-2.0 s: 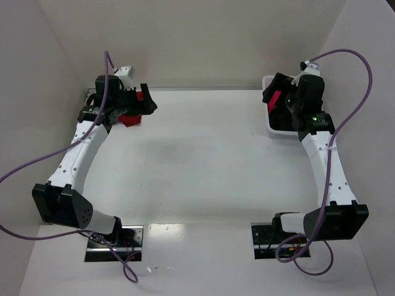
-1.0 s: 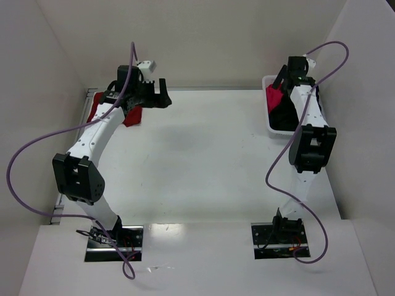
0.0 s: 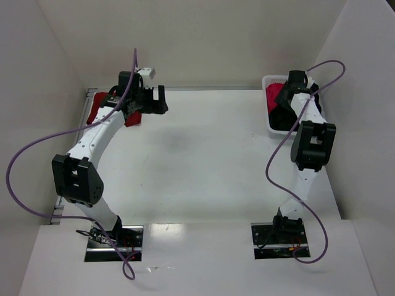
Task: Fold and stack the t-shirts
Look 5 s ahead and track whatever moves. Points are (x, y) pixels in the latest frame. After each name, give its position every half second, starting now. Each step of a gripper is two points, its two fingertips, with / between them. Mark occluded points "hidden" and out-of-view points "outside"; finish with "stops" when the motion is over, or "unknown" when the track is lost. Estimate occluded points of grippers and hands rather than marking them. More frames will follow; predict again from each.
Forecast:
black t-shirt: (294, 110) (294, 109) (279, 90) (236, 81) (232, 90) (229, 89) (200, 105) (140, 134) (152, 122) (170, 101) (171, 98)
robot's left gripper: (149, 107)/(167, 109) (152, 109)/(170, 110) (166, 111)/(180, 113) (183, 110)/(194, 120) (205, 113)/(215, 122) (217, 112)/(217, 112) (137, 72)/(137, 72) (136, 60)/(136, 60) (153, 44)/(153, 44) (161, 28)/(161, 28) (162, 29)/(162, 29)
robot's right gripper: (279, 104)/(293, 112) (284, 109)/(284, 109) (292, 75)/(292, 75) (245, 43)/(245, 43) (233, 58)/(233, 58) (239, 56)/(239, 56) (236, 66)/(236, 66) (225, 76)/(233, 77) (181, 146)/(195, 138) (163, 148)/(181, 138) (163, 128)/(184, 124)

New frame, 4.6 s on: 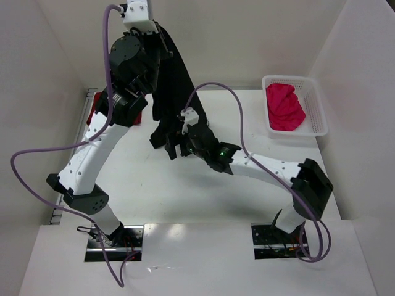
black t-shirt: (172, 99) (171, 98) (170, 98) (171, 97) (177, 104) (183, 129) (185, 139) (183, 116) (186, 110) (191, 136) (191, 131)
robot's left gripper: (160, 27)/(160, 27) (162, 30)/(162, 30) (155, 29)/(155, 29) (144, 37)/(144, 37) (123, 47)/(123, 47) (106, 90)/(106, 90) (133, 114)/(133, 114) (129, 97)/(129, 97) (101, 88)/(101, 88) (137, 116)/(137, 116) (139, 102)/(139, 102)
robot's right gripper: (165, 146)/(184, 138) (160, 126)/(181, 122) (155, 133)/(169, 129) (174, 123)/(174, 123) (253, 79)/(253, 79) (252, 93)/(252, 93) (237, 106)/(237, 106) (238, 87)/(238, 87) (269, 66)/(269, 66) (236, 105)/(236, 105) (232, 95)/(232, 95)

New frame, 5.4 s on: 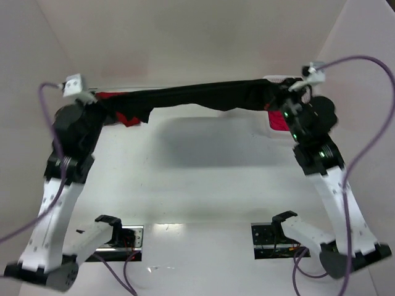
black t-shirt: (191, 98) (190, 132) (190, 158) (190, 151) (180, 144) (180, 144) (180, 144) (180, 139) stops
robot's left gripper: (113, 98)/(113, 98) (108, 109)/(108, 109) (133, 123)/(133, 123) (136, 123)/(136, 123) (132, 104)/(132, 104) (133, 107)/(133, 107) (131, 108)/(131, 108) (130, 108)/(130, 108) (130, 105)/(130, 105) (119, 106)/(136, 101) (119, 125)/(137, 118)
robot's right gripper: (265, 81)/(265, 81) (259, 87)/(259, 87) (235, 112)/(235, 112) (220, 109)/(237, 110) (220, 110)/(237, 110) (213, 117)/(226, 118) (217, 121)/(219, 121) (224, 97)/(225, 98) (229, 95)/(233, 96) (222, 97)/(238, 100) (222, 118)/(241, 120)

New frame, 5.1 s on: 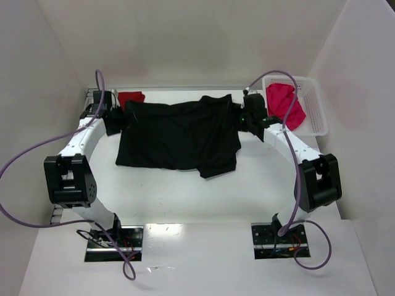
black t-shirt: (180, 136) (180, 136) (180, 136) (180, 135) (179, 133) (184, 137) (192, 147) (193, 147) (193, 147) (194, 148) (193, 151)
robot's left gripper: (121, 132)/(138, 125) (123, 152)/(140, 145) (123, 155)/(140, 148) (115, 159)/(131, 152) (126, 159)/(126, 159) (126, 157)/(126, 157) (126, 164)/(138, 159) (130, 159)/(143, 155) (126, 168)/(142, 163) (134, 169)/(134, 169) (131, 169)/(131, 169)
robot's right gripper: (223, 124)/(241, 127) (226, 148)/(244, 150) (221, 161)/(238, 163) (225, 160)/(231, 161) (229, 137)/(229, 137) (239, 152)/(239, 152) (231, 162)/(252, 165) (223, 139)/(242, 142) (223, 132)/(242, 135) stops

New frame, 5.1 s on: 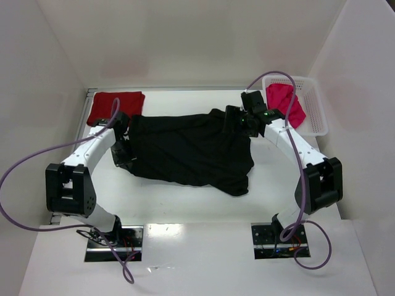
black t-shirt: (193, 152) (186, 158) stops
robot's left gripper: (130, 171)/(130, 171) (121, 185)/(135, 179) (127, 149)/(144, 139) (123, 147)/(137, 138) (127, 147)/(134, 143) (125, 148)/(135, 143) (128, 147)/(128, 147) (127, 134)/(127, 134) (127, 123)/(127, 123) stops
robot's right gripper: (223, 131)/(243, 134) (223, 132)/(243, 135) (220, 128)/(239, 131) (219, 126)/(238, 129) (220, 127)/(238, 129) (220, 127)/(238, 129) (219, 126)/(238, 128) (216, 122)/(234, 124) (221, 115)/(238, 118) (221, 111)/(235, 113) (225, 115)/(230, 116)

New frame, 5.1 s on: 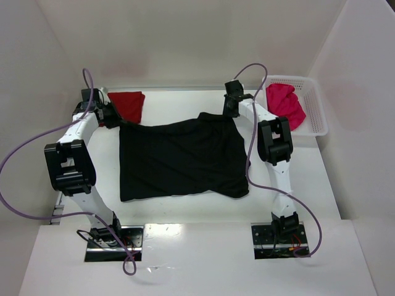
black t-shirt: (184, 158) (185, 155) (186, 134) (183, 109) (182, 94) (182, 87) (180, 87) (178, 107) (179, 84) (183, 108) (188, 133)
robot's left gripper: (126, 122)/(126, 122) (125, 119)/(125, 119) (119, 104)/(119, 104) (105, 71)/(105, 71) (88, 50)/(88, 50) (82, 47)/(82, 47) (70, 46)/(70, 46) (99, 68)/(99, 68) (91, 11)/(91, 11) (107, 74)/(107, 74) (105, 105)/(105, 105)
robot's right gripper: (225, 115)/(229, 116) (230, 106)/(230, 106) (236, 74)/(236, 74) (244, 70)/(244, 70) (266, 46)/(266, 46) (269, 42)/(269, 42) (294, 35)/(294, 35) (255, 61)/(255, 61) (260, 24)/(260, 24) (267, 70)/(267, 70) (260, 111)/(260, 111)

